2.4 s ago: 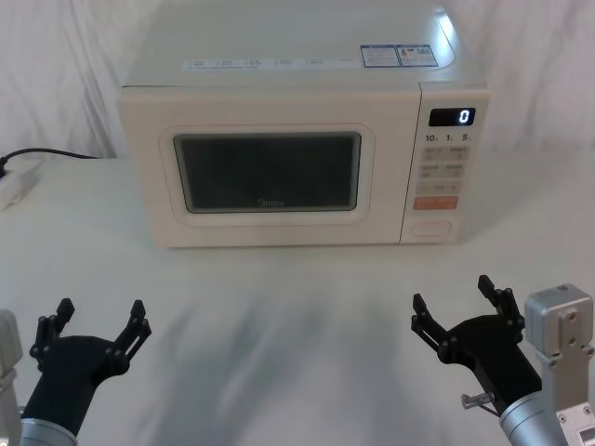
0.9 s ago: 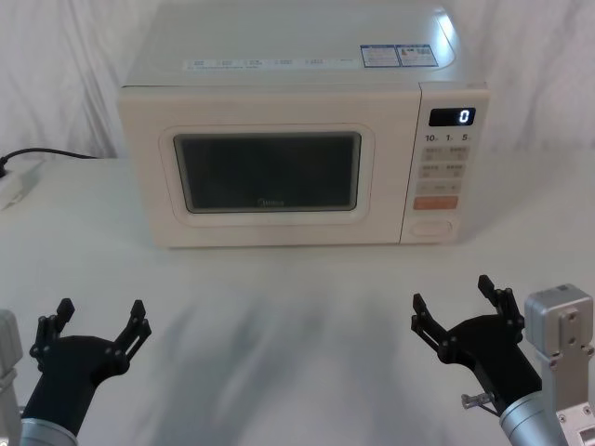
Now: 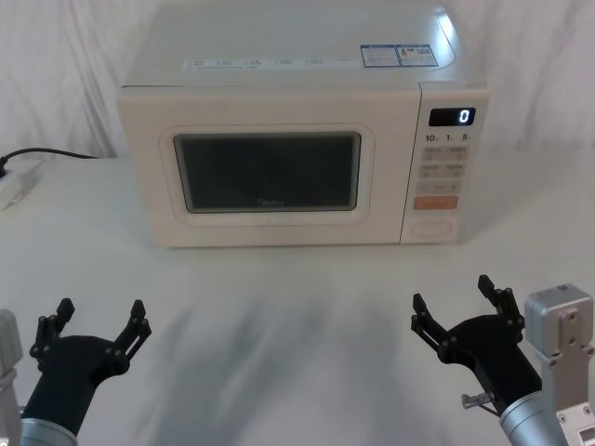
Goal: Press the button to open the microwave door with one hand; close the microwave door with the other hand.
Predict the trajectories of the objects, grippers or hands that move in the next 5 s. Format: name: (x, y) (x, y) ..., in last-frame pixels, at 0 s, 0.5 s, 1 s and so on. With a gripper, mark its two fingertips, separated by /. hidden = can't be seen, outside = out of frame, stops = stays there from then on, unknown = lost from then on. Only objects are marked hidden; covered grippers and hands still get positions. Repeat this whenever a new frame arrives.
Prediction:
right gripper: (417, 296)/(483, 278) (424, 292)/(475, 278) (439, 289)/(461, 283) (445, 289)/(458, 286) (451, 284)/(459, 282) (456, 270)/(464, 269) (450, 258)/(457, 257) (443, 245)/(450, 244) (439, 231)/(445, 230) (440, 229)/(446, 228) (438, 227)/(444, 226)

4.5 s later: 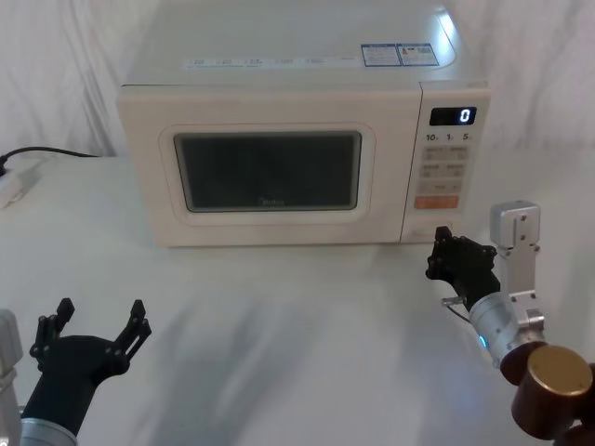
right gripper: (440, 229)/(446, 228) (438, 227)/(444, 226) (439, 224)/(446, 224) (438, 222)/(445, 222) (436, 221)/(443, 221) (434, 221)/(441, 221) stops

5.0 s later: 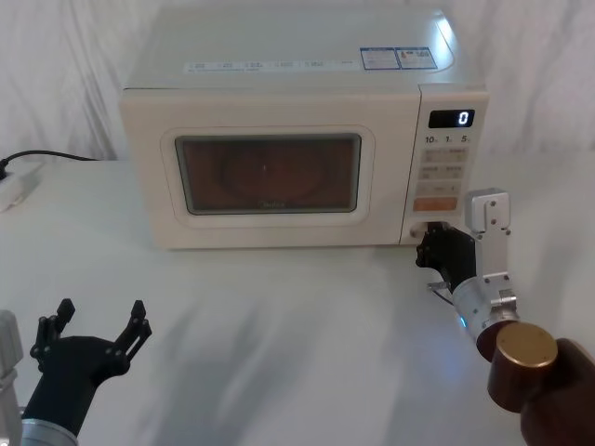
microwave door: (272, 170) (273, 171) (244, 225) (198, 254) (194, 255) (190, 257) stops
right gripper: (430, 223)/(437, 223) (430, 222)/(437, 222) (430, 222)/(437, 222) (429, 228)/(435, 227) (434, 233)/(440, 232) (439, 238)/(446, 237) (451, 249)/(459, 248) (462, 256)/(469, 255) stops

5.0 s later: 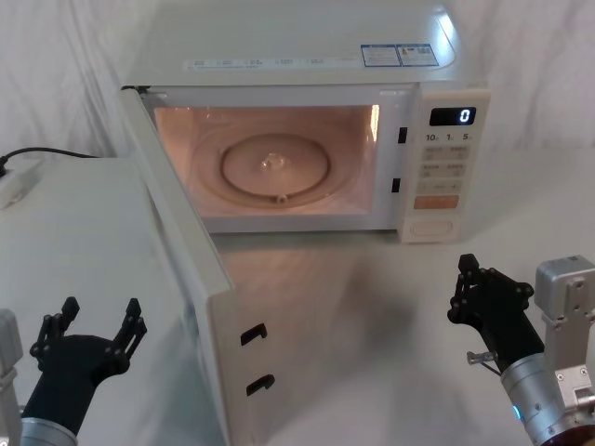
microwave door: (189, 257) (189, 257) (189, 257) (189, 257) (189, 257) (189, 257) (189, 257) (198, 252) (213, 244) (232, 231) (249, 213)
left gripper: (73, 299)/(133, 300) (88, 300)/(117, 301) (96, 298)/(104, 299) (113, 280)/(122, 281) (120, 267)/(130, 269) (123, 253)/(133, 255) (147, 244)/(157, 246) (172, 234)/(182, 236) (199, 223)/(209, 226) (230, 206)/(239, 209) (266, 189)/(275, 191)

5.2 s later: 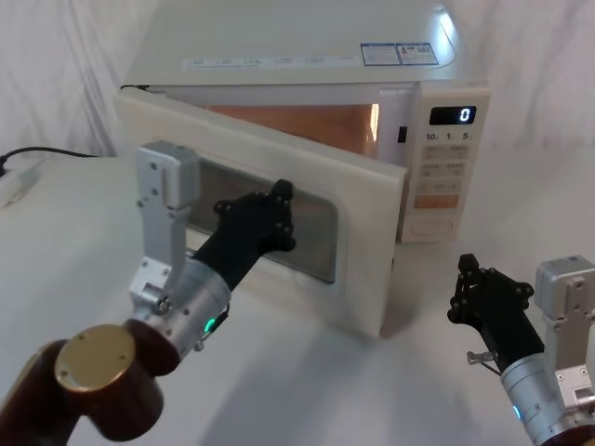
microwave door: (257, 206) (266, 192) (267, 189) (270, 181) (271, 176) (272, 173) (272, 172) (272, 171) stops
left gripper: (281, 182)/(289, 184) (301, 165)/(310, 167) (309, 146)/(317, 147) (313, 137)/(320, 138) (321, 129)/(329, 131) (329, 124)/(337, 126) (332, 121)/(340, 123) (334, 117)/(341, 119) (336, 115)/(343, 117) (338, 114)/(346, 116) (331, 118)/(339, 120)

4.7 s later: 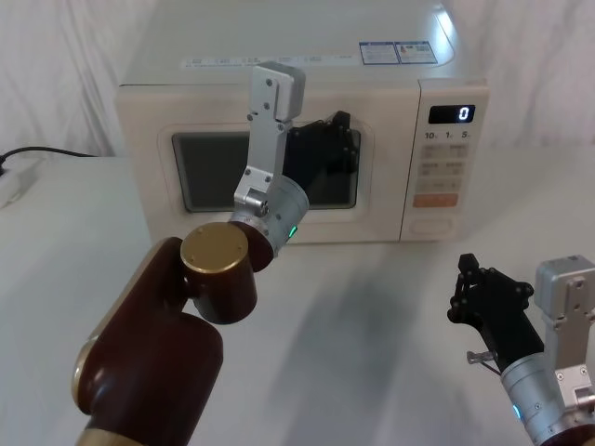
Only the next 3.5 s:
left gripper: (339, 113)/(348, 115) (325, 121)/(333, 123) (302, 134)/(310, 136) (247, 167)/(255, 169) (203, 204)/(211, 206) (179, 243)/(187, 244) (166, 274)/(173, 275) (163, 273)/(170, 274)

